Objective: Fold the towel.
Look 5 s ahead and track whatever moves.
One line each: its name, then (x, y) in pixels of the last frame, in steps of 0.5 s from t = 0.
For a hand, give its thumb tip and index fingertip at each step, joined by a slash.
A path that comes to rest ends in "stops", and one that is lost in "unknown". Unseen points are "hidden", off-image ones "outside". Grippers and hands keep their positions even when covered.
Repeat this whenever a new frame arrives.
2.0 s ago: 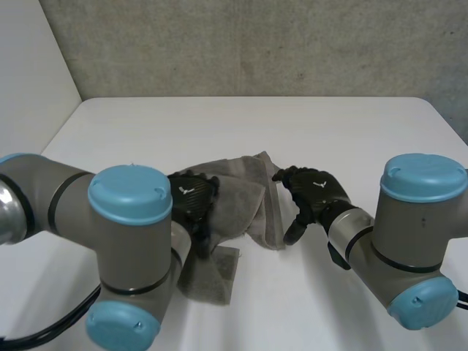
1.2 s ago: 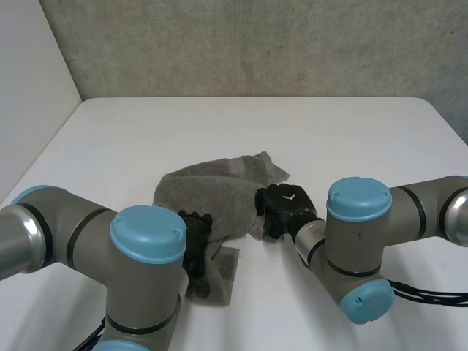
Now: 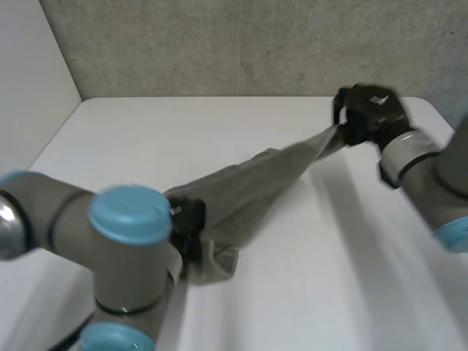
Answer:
gray towel: (238, 203) (241, 171) (242, 165) (257, 192) (260, 198) (260, 198) (260, 199) (257, 168) (246, 74) (233, 172) (244, 169)
left robot hand: (195, 262)/(201, 223) (165, 178)/(176, 148) (161, 91)/(173, 69) (188, 194)/(201, 136) (183, 210)/(198, 153) (171, 204)/(187, 156) (158, 197)/(176, 159) (141, 143)/(155, 116) (113, 57)/(124, 40) (137, 221)/(164, 183) (112, 195)/(137, 149)
right robot hand: (348, 141)/(336, 122) (378, 126)/(364, 107) (363, 60)/(353, 33) (368, 124)/(357, 101) (371, 148)/(356, 125) (372, 163)/(355, 139) (374, 178)/(353, 153) (372, 150)/(352, 127) (384, 71)/(372, 48) (371, 216)/(343, 187) (407, 181)/(382, 152)

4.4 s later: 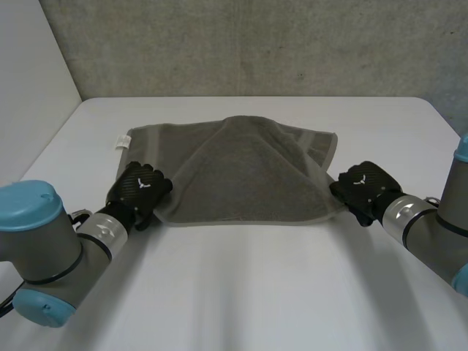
gray towel: (231, 173) (242, 170) (253, 167) (256, 193) (256, 193) (263, 195) (280, 199) (297, 202) (294, 204) (260, 203) (260, 203)
left robot hand: (143, 227)/(169, 189) (117, 201)/(142, 156) (91, 174)/(115, 122) (96, 186)/(121, 140) (122, 186)/(143, 136) (140, 188)/(158, 133) (144, 193)/(163, 131) (149, 198)/(167, 130) (159, 203)/(179, 130) (178, 206)/(203, 133) (171, 196)/(188, 121)
right robot hand: (363, 223)/(336, 194) (399, 188)/(374, 159) (435, 153)/(412, 123) (446, 156)/(422, 130) (400, 163)/(379, 125) (376, 165)/(357, 121) (387, 159)/(370, 121) (397, 152)/(382, 121) (377, 166)/(360, 129) (314, 211)/(286, 151) (270, 203)/(239, 155)

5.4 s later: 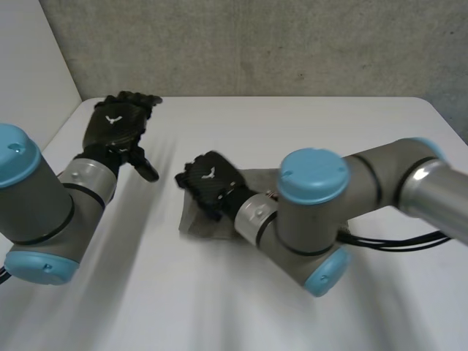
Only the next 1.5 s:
left robot hand: (155, 179)/(161, 100) (159, 185)/(165, 106) (162, 187)/(167, 109) (160, 180)/(165, 99)
right robot hand: (216, 218)/(178, 180) (284, 233)/(257, 198) (325, 235)/(309, 204) (274, 199)/(262, 173)

